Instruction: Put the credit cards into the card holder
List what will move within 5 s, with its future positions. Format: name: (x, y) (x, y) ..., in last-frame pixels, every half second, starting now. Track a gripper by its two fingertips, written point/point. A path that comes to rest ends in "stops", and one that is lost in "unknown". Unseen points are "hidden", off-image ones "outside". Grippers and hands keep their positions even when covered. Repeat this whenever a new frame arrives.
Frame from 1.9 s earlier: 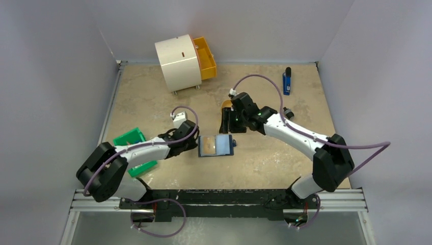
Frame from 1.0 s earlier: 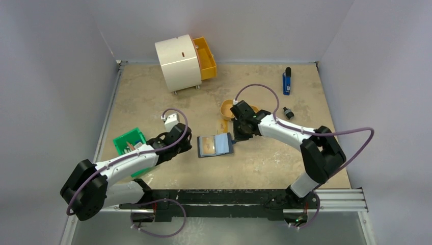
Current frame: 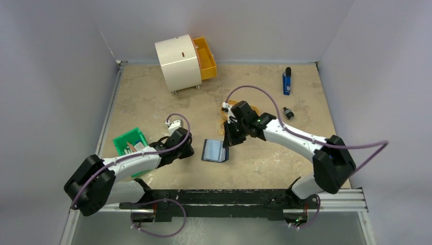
robot's left gripper: (190, 151)/(193, 150) (191, 150)/(193, 150) (195, 150)/(196, 149) (193, 151)/(194, 151) (190, 148)/(192, 147) (200, 150)/(202, 150) (202, 151)/(203, 151) (203, 150)/(204, 150) (202, 152)/(203, 151) (201, 152)/(203, 152) (197, 149)/(198, 149)
robot's right gripper: (224, 146)/(224, 146) (214, 141)/(214, 141) (204, 141)/(204, 141) (197, 143)/(197, 143) (195, 146)/(195, 146) (195, 146)/(195, 146) (196, 146)/(196, 146) (193, 144)/(199, 144) (195, 138)/(204, 138) (209, 125)/(219, 124) (223, 148)/(233, 147)

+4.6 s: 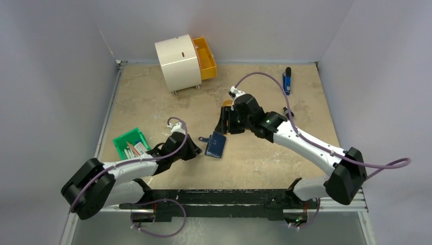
robot's left gripper: (200, 151)/(201, 150) (196, 151)/(198, 151) (204, 151)/(205, 151) (201, 152)/(202, 151) (206, 145)/(207, 144) (207, 146)/(208, 145) (205, 145)/(206, 145) (198, 142)/(199, 141) (207, 144)/(208, 143) (209, 141)/(210, 141) (208, 140)/(209, 140)
robot's right gripper: (216, 130)/(225, 129) (221, 148)/(232, 148) (215, 146)/(225, 146) (214, 145)/(224, 144) (214, 145)/(224, 144) (214, 145)/(224, 145) (212, 147)/(222, 148) (213, 143)/(222, 144) (213, 143)/(222, 143) (213, 143)/(222, 143) (212, 146)/(221, 147)

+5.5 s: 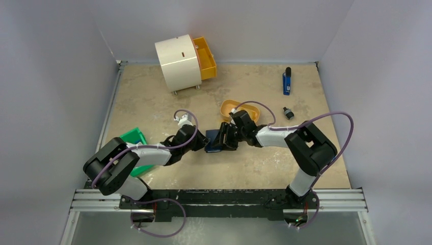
blue card holder: (213, 141) (213, 140) (213, 139) (213, 137) (215, 111) (222, 82) (230, 78) (229, 78) (228, 78) (228, 78) (223, 85)
robot's left gripper: (208, 140)/(209, 140) (207, 140)/(208, 139) (207, 139)/(207, 139) (204, 141)/(205, 140) (178, 108)/(188, 103) (177, 86)/(188, 82) (195, 89)/(206, 86) (208, 85)/(219, 82) (214, 81)/(222, 78) (218, 78)/(222, 72) (219, 76)/(221, 74)
robot's right gripper: (211, 145)/(219, 148) (211, 146)/(216, 148) (210, 144)/(213, 146) (211, 144)/(211, 145) (219, 120)/(220, 120) (239, 87)/(240, 86) (242, 78)/(242, 77) (238, 80)/(238, 80) (236, 81)/(236, 80) (237, 80)/(237, 79) (233, 85)/(237, 79)

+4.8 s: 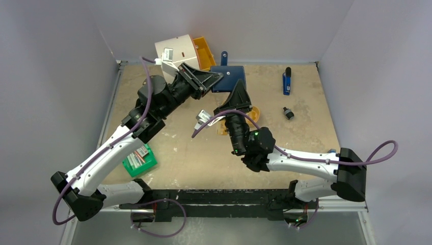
blue card holder: (228, 78) (213, 99) (199, 120) (211, 124) (218, 124) (220, 123) (220, 119) (220, 97) (221, 87) (219, 93) (214, 103)
robot's left gripper: (221, 76)/(222, 74) (201, 76)/(203, 75) (192, 112)/(194, 114) (205, 121)/(206, 124) (215, 118)/(215, 121) (216, 116)/(216, 120) (210, 104)/(214, 120) (204, 91)/(208, 102) (218, 86)/(218, 90) (221, 89)/(221, 90) (209, 103)/(210, 103)
robot's right gripper: (236, 80)/(237, 80) (213, 100)/(224, 81) (233, 109)/(244, 90) (234, 132)/(228, 111) (229, 131)/(225, 118) (228, 129)/(224, 118) (225, 121)/(225, 120) (227, 94)/(227, 93) (228, 90)/(227, 90) (229, 93)/(230, 90) (249, 107)/(259, 102)

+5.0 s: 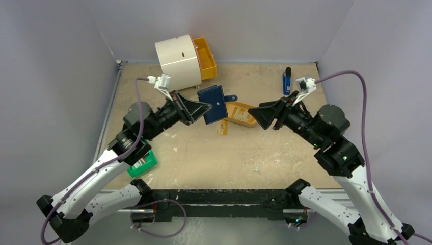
blue card holder: (213, 104) (215, 113) (215, 117) (215, 118) (215, 118) (215, 118) (215, 118) (215, 117) (216, 116) stops
robot's left gripper: (210, 104)/(211, 104) (213, 115)/(214, 115) (213, 118)/(214, 118) (212, 117)/(213, 118) (212, 117)/(213, 118) (212, 117)/(213, 118) (212, 117)/(213, 118) (212, 117)/(213, 118) (214, 113)/(215, 113) stops
robot's right gripper: (248, 107)/(258, 103) (236, 114)/(243, 110) (237, 112)/(241, 110) (236, 112)/(239, 111) (235, 113)/(235, 113) (234, 114)/(236, 113) (236, 113)/(237, 113) (234, 115)/(234, 115) (232, 112)/(232, 112) (227, 113)/(227, 113) (223, 114)/(223, 114)

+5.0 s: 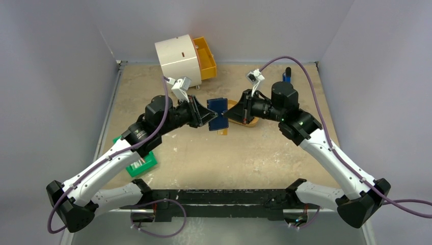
blue card holder: (218, 114) (218, 114) (219, 114) (223, 118) (221, 122) (208, 124) (218, 125) (219, 123) (221, 119) (220, 131) (215, 143)
robot's left gripper: (216, 114)/(217, 114) (216, 114)/(218, 114) (217, 114)/(219, 114) (222, 119)/(223, 119) (219, 122)/(221, 122) (206, 124)/(207, 125) (216, 125)/(217, 127) (216, 123)/(217, 125) (167, 118)/(184, 112) (154, 127)/(172, 120) (165, 131)/(181, 125)
robot's right gripper: (223, 114)/(223, 114) (223, 114)/(223, 114) (223, 114)/(223, 114) (223, 114)/(223, 114) (223, 119)/(227, 115) (229, 133)/(232, 122) (226, 135)/(223, 124) (219, 136)/(219, 135) (221, 125)/(222, 125) (223, 144)/(225, 143) (215, 151)/(216, 151)

